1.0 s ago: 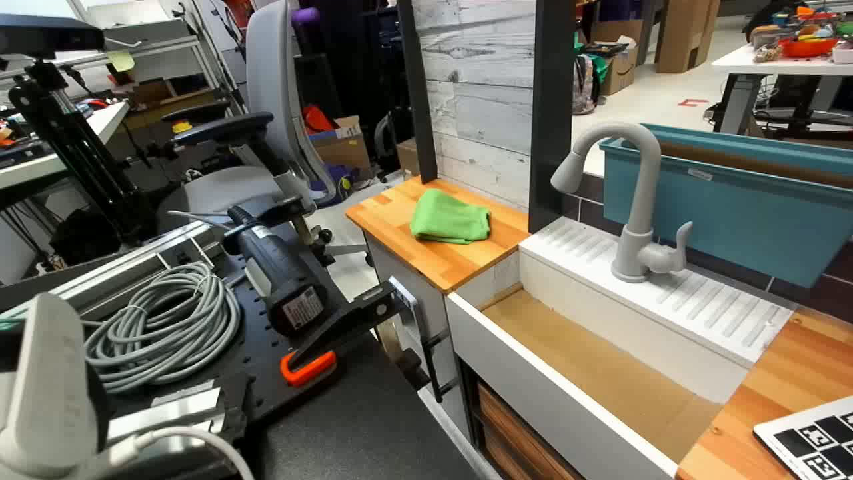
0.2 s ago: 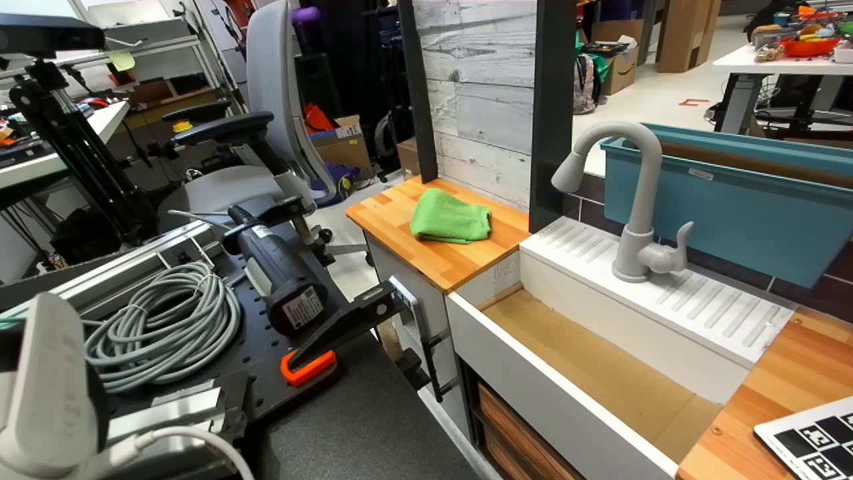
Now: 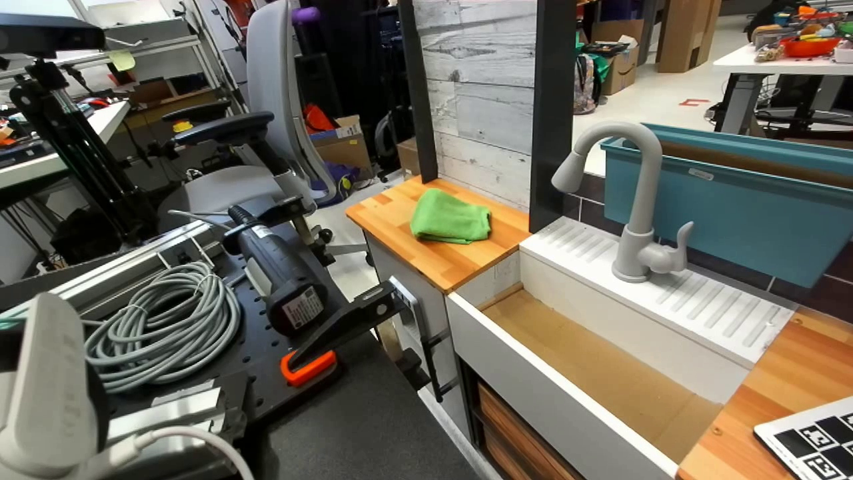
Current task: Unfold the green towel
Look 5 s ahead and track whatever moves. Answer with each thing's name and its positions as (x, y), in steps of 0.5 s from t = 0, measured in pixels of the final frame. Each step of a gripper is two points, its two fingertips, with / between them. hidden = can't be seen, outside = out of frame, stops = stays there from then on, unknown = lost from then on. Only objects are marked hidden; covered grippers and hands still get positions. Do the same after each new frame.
gripper: outside (404, 80)/(377, 80) (435, 119)/(409, 113) (438, 116)/(411, 110) (466, 149)/(439, 142) (485, 192)/(457, 183) (500, 214)/(472, 205) (507, 223)/(481, 214) (506, 227)/(480, 218) (497, 229)/(485, 225) (494, 229)/(490, 228)

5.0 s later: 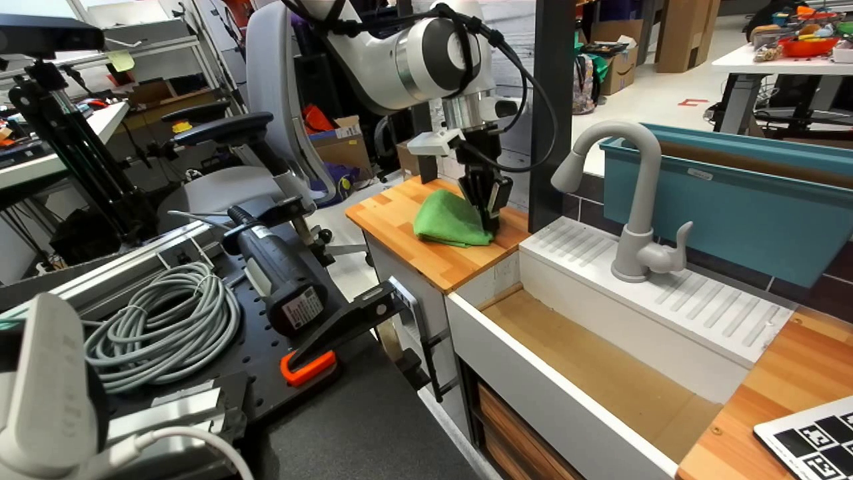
green towel: (452, 220) (454, 220) (457, 220) (457, 218) (453, 211) (450, 204) (445, 204) (439, 209) (436, 212) (432, 215) (430, 217)
gripper: (494, 229)/(490, 228) (505, 233)/(486, 226) (506, 235)/(488, 229) (506, 237)/(499, 234) (503, 232)/(501, 231) (485, 194)/(483, 194) (450, 168)/(448, 168) (413, 184)/(412, 184) (391, 199)/(390, 199) (379, 226)/(377, 227) (383, 228)/(372, 233)

